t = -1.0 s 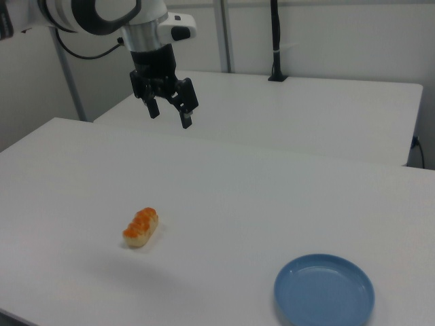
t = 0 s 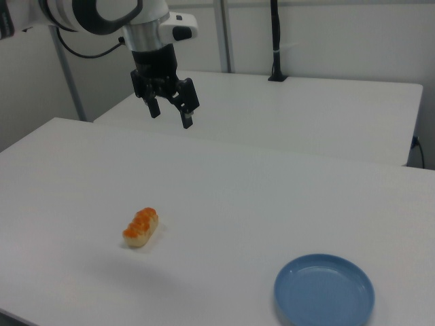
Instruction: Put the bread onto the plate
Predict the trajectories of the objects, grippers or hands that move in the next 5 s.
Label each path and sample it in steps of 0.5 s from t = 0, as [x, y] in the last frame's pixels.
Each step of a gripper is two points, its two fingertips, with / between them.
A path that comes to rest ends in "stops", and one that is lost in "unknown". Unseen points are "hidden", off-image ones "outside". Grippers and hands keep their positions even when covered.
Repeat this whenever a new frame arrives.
orange-topped bread roll: [141, 228] [141, 228] [141, 228] [141, 228] [141, 228] [141, 228] [141, 228] [141, 228] [143, 226] [146, 223] [171, 219]
gripper: [187, 126]/[157, 117] [187, 126]/[157, 117] [186, 126]/[156, 117] [185, 126]/[156, 118] [181, 132]/[147, 126] [162, 151]/[128, 148] [170, 188]/[137, 184] [160, 208]/[130, 203] [158, 225]/[133, 217] [158, 218]/[145, 214] [154, 211]/[150, 210]

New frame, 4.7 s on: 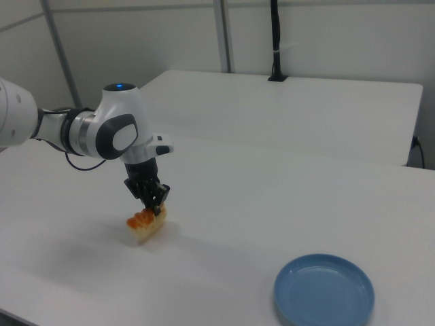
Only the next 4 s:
orange-topped bread roll: [147, 222] [182, 217] [218, 212] [257, 230] [298, 265] [321, 285] [325, 290] stops
gripper: [156, 214]/[150, 212] [160, 202]/[157, 200] [220, 181]/[217, 180] [273, 227]/[268, 226] [320, 264]/[315, 263] [332, 273]/[327, 273] [359, 282]/[323, 277] [353, 250]/[310, 239] [277, 176]/[245, 157]

